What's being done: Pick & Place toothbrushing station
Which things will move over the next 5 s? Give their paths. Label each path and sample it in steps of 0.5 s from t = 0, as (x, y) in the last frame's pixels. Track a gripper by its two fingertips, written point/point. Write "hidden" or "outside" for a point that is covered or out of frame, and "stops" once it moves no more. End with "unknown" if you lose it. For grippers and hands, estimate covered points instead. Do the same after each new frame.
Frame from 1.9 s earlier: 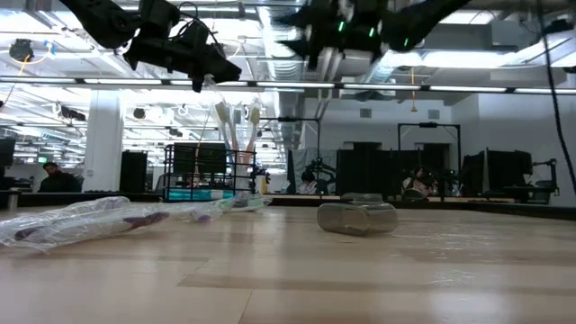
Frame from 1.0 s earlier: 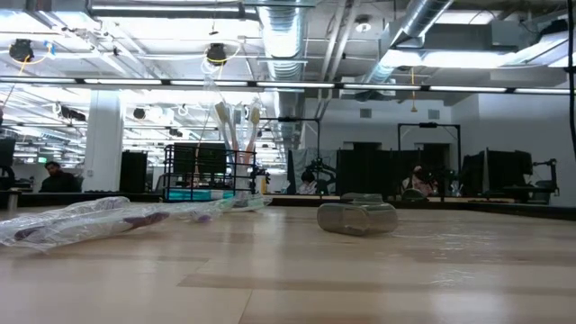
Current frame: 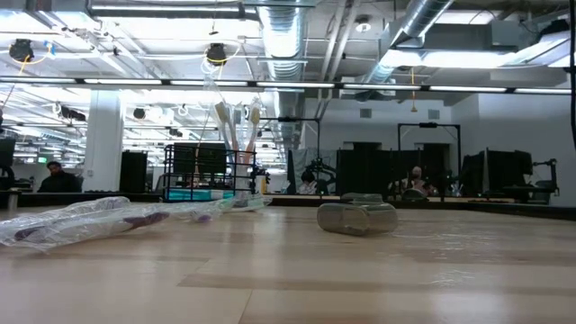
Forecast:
wrapped grey toothbrush: (70, 214) (70, 214) (70, 214) (70, 214) (70, 214) (70, 214) (70, 214) (70, 214) (80, 206) (141, 163) (183, 121)
robot's left gripper: outside outside outside outside outside (189, 36)/(185, 10) (126, 134)/(153, 98) (103, 200)/(143, 177) (96, 221)/(122, 210) (150, 191)/(151, 191) (193, 82)/(193, 82)

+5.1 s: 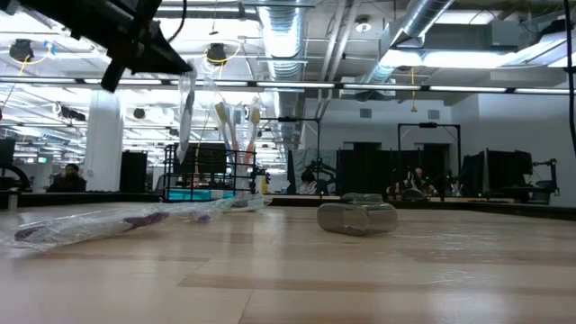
wrapped grey toothbrush: (185, 113) (180, 103) (173, 98) (176, 121) (175, 144) (181, 144) (187, 146) (187, 146) (187, 146) (187, 146) hidden
robot's left gripper: (190, 72)/(190, 72) (185, 36)/(185, 36) (179, 56)/(179, 56) (180, 81)/(180, 81) (176, 109)/(176, 109) (177, 113)/(181, 110) (174, 88)/(184, 84) (198, 11)/outside (203, 30)/(210, 0) (196, 107)/(216, 84) (177, 174)/(203, 158)

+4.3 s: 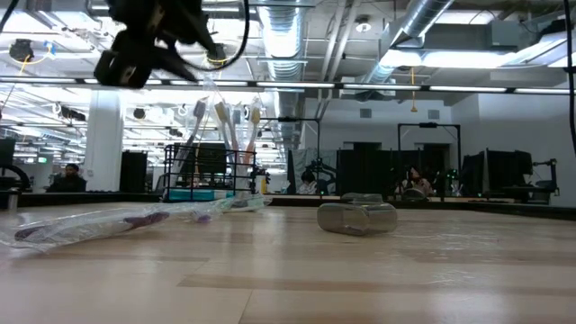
wrapped purple toothbrush: (115, 222) (115, 222) (115, 222) (115, 222) (128, 215) (193, 169) (234, 84) (247, 21) (220, 3) (198, 15) (183, 49)
robot's left gripper: (197, 80)/(214, 54) (176, 152)/(201, 132) (183, 194)/(208, 181) (172, 218)/(197, 208) (186, 217)/(193, 214) (273, 161)/(273, 160) (285, 68)/(286, 67) outside outside outside (191, 15)/(191, 15)

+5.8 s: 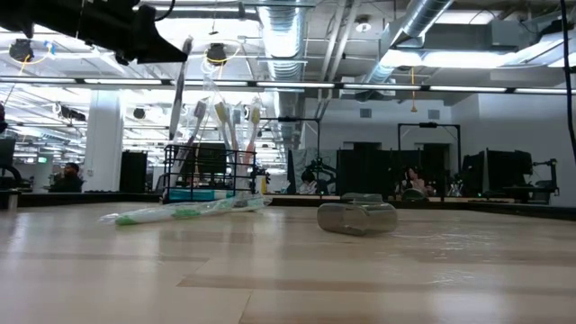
wrapped purple toothbrush: (180, 88) (182, 112) (175, 135) (174, 144) stops
robot's left gripper: (186, 58)/(186, 57) (188, 81)/(188, 81) (180, 110)/(180, 110) (178, 118)/(179, 117) (177, 112)/(183, 108) (189, 44)/(196, 38) outside (206, 32)/(209, 8) (203, 114)/(227, 89) (186, 172)/(216, 156) (168, 186)/(197, 177)

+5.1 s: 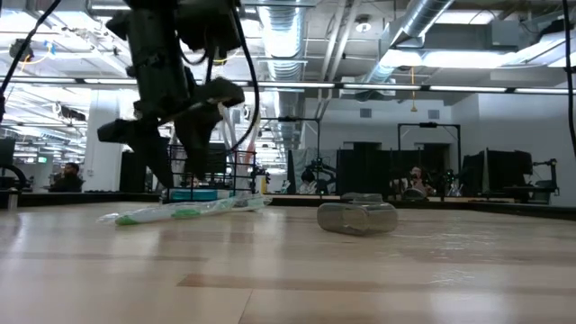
wrapped green toothbrush: (183, 212) (183, 212) (182, 211) (219, 165) (249, 47) (203, 51) (189, 76) (179, 93) (186, 87) (193, 103) (191, 124)
robot's left gripper: (170, 188)/(199, 180) (173, 214)/(202, 207) (182, 219)/(192, 217) (234, 185)/(235, 184) (259, 45)/(260, 44) (208, 43)/(209, 43) (187, 75)/(187, 75) (179, 93)/(180, 93) (189, 70)/(189, 69) (199, 98)/(199, 98) (187, 131)/(187, 131)

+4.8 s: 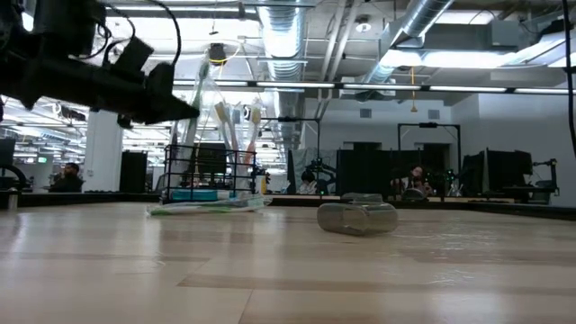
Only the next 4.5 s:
wrapped green toothbrush: (193, 119) (189, 131) (187, 139) (190, 139) (190, 142) stops
robot's left gripper: (199, 112)/(199, 112) (186, 135)/(186, 135) (187, 142)/(190, 139) (186, 138)/(196, 128) (213, 82)/(218, 65) (221, 11)/outside (207, 75)/(211, 54) (205, 174)/(220, 159) (198, 185)/(213, 176) (187, 191)/(202, 185)

